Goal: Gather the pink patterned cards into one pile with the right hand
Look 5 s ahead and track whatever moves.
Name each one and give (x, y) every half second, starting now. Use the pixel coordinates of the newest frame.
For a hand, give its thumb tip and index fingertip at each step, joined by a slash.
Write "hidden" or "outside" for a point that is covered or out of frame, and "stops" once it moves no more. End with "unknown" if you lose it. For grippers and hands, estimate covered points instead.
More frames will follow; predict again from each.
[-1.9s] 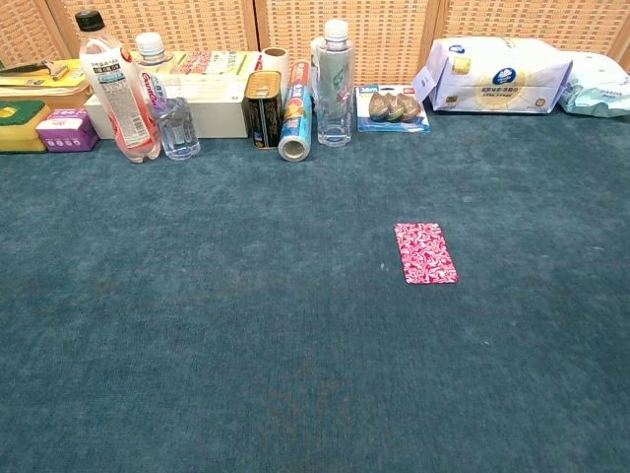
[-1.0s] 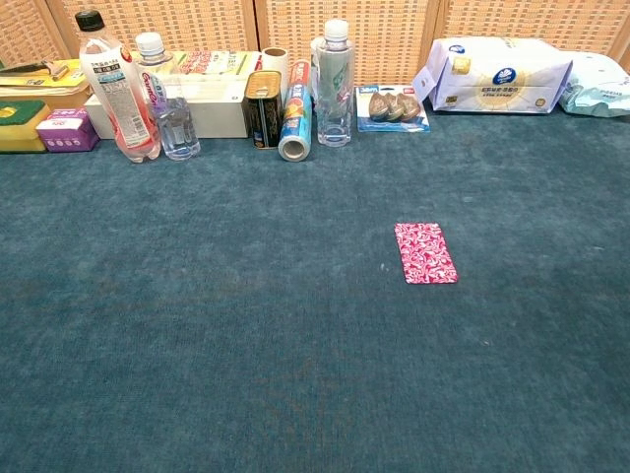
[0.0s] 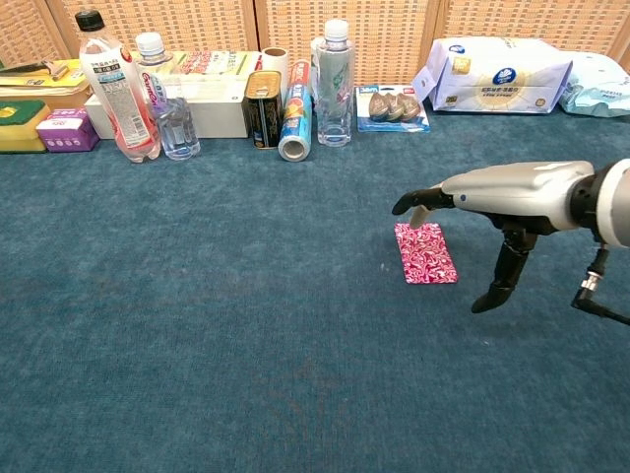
pink patterned card: (425, 253) (425, 253) (425, 253) (440, 252) (459, 247) (459, 247) (459, 247) (464, 243) (465, 242) (468, 238) (492, 223)
pink patterned card: (425, 253) (425, 253) (425, 253) (434, 250) (441, 246) stops
right robot hand: (474, 309)/(394, 212) (483, 317)/(408, 223) (473, 316)/(399, 225) (482, 313)/(410, 224) (516, 295)/(448, 212) (514, 292)/(439, 206) (505, 310)/(433, 226) (521, 293)/(453, 212) (516, 310)/(442, 225) (515, 317)/(441, 232) (534, 300)/(468, 218)

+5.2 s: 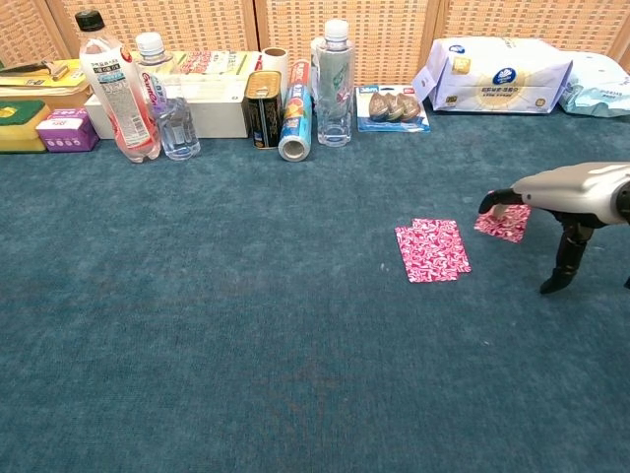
pink patterned card: (504, 216) (519, 210) (519, 210) (519, 210) (519, 210) (519, 210) (519, 210) (519, 210) (519, 210) hidden hidden
pink patterned card: (441, 246) (441, 246) (441, 246) (461, 248) (495, 252) (519, 266) (525, 280) stops
right robot hand: (542, 291)/(480, 211) (531, 286)/(462, 204) (482, 328)/(408, 241) (509, 338)/(430, 250) (551, 346)/(465, 257) (583, 361)/(485, 269) (578, 359)/(475, 268) (546, 318)/(450, 240) (561, 277)/(465, 228) (559, 290)/(462, 253) (565, 293)/(468, 262)

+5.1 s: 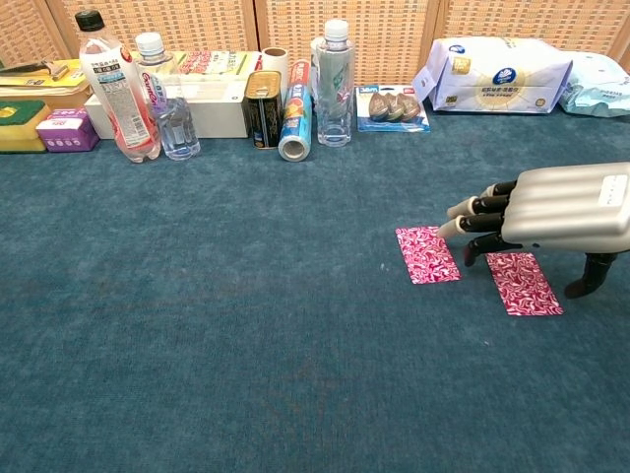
pink patterned card: (524, 284) (524, 284) (524, 284) (524, 284) (527, 287) (522, 267) (508, 228) (496, 194) (519, 194) (525, 189) (525, 191)
right robot hand: (566, 294)/(469, 263) (578, 294)/(481, 263) (575, 298)/(482, 267) (573, 304)/(487, 276) (568, 307)/(493, 280) (555, 286)/(490, 257) (534, 249)/(483, 216) (512, 215)/(483, 183) (537, 213)/(510, 183) (542, 208)/(518, 178) (542, 212)/(514, 182)

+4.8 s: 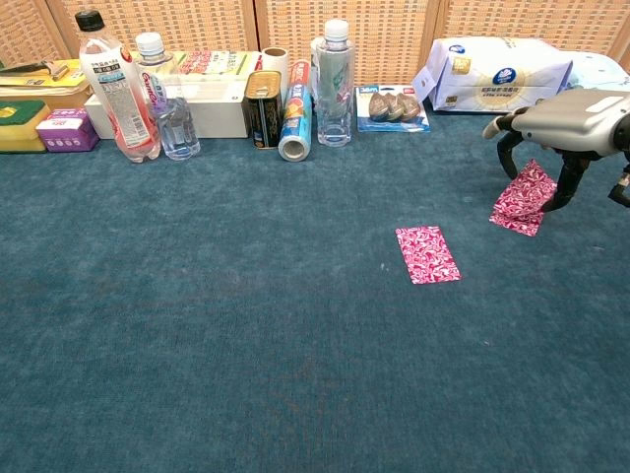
pink patterned card: (526, 188) (525, 197) (520, 197) (523, 197) (522, 200) (521, 204) stops
right robot hand: (542, 209)/(516, 179) (540, 218)/(512, 186) (537, 219)/(506, 187) (542, 220)/(506, 188) (543, 223)/(502, 189) (542, 224)/(499, 187) (530, 227)/(481, 189) (497, 253)/(433, 217) (456, 280)/(386, 253) (456, 262)/(377, 241) (464, 253)/(385, 234)

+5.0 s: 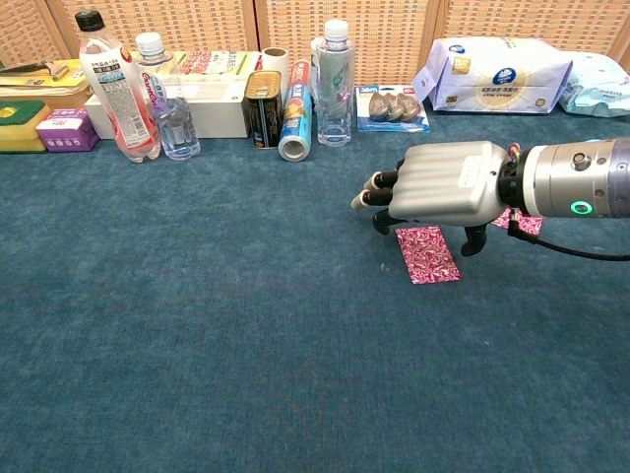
right robot hand: (464, 253)/(385, 234) (470, 249)/(395, 232) (470, 249)/(400, 234) (493, 243)/(428, 227) (477, 244)/(414, 225) (472, 252)/(414, 233) (487, 255)/(431, 237) (474, 271)/(407, 239) (451, 284)/(388, 242) (462, 281)/(407, 244) (468, 283)/(414, 247)

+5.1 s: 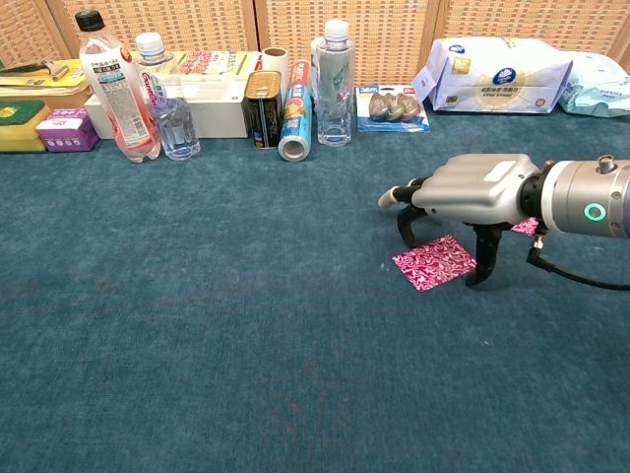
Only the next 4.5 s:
pink patterned card: (434, 262) (438, 265) (443, 268) (445, 259) (462, 229) (480, 213) (490, 201) (499, 192) (511, 197) (525, 200)
right robot hand: (469, 284)/(414, 247) (469, 286)/(418, 251) (471, 286)/(425, 253) (474, 275)/(427, 241) (491, 242)/(442, 212) (511, 222)/(459, 200) (521, 206)/(468, 191) (529, 195)/(476, 183) (541, 201)/(488, 189) (555, 207)/(502, 195)

